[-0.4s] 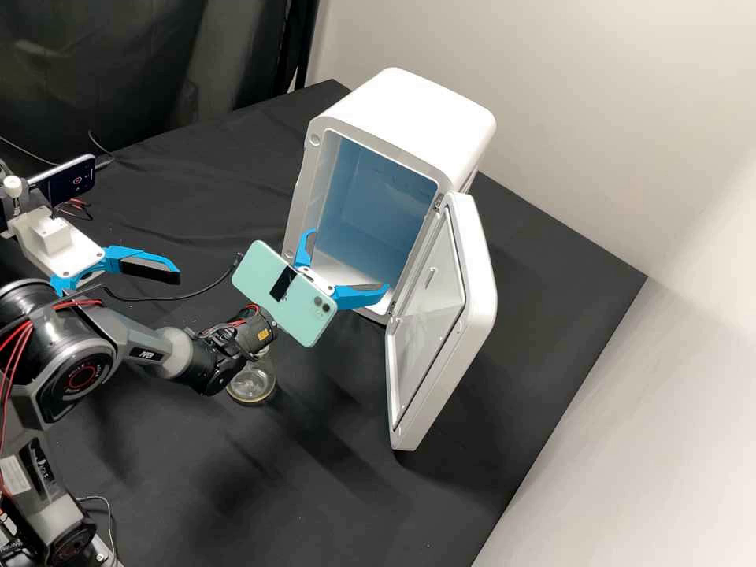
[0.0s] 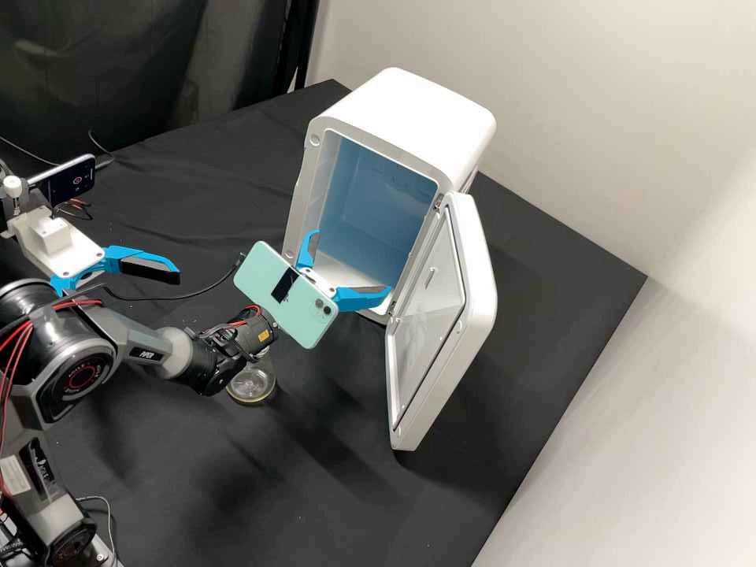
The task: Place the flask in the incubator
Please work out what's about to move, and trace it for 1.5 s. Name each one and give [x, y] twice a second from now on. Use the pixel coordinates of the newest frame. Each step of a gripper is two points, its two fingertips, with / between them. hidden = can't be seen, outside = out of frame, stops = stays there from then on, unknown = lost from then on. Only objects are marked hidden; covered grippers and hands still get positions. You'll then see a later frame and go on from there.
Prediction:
left gripper: [180, 279]/[119, 343] [164, 309]/[101, 370] [170, 312]/[107, 373] [185, 301]/[124, 363]

